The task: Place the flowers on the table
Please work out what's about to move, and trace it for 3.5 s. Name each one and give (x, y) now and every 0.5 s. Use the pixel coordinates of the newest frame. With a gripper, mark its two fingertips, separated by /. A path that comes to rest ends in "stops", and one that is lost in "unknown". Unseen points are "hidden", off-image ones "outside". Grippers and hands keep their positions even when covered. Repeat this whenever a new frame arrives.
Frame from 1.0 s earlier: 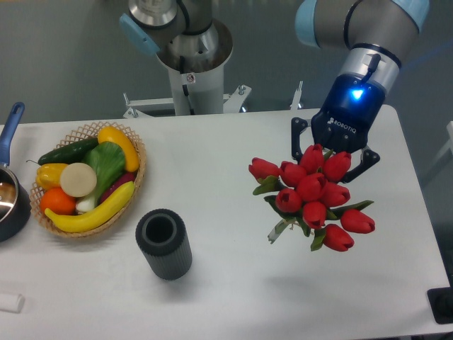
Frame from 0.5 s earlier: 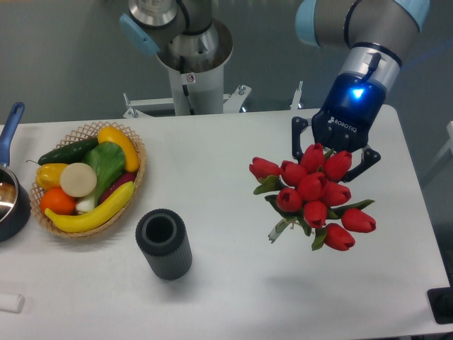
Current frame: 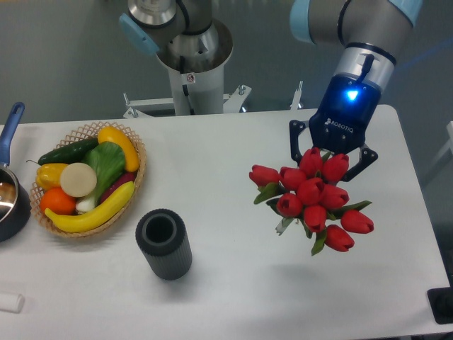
red tulip bouquet: (311, 200) (301, 214) (284, 223) (270, 225) (266, 228) (262, 230) (259, 232) (259, 232)
gripper: (317, 200)/(296, 191) (316, 212)/(296, 205) (297, 218)/(280, 212) (284, 221)/(271, 211) (271, 233)/(260, 223) (280, 237)/(252, 211) (319, 219)/(283, 197) (341, 174)/(306, 148)

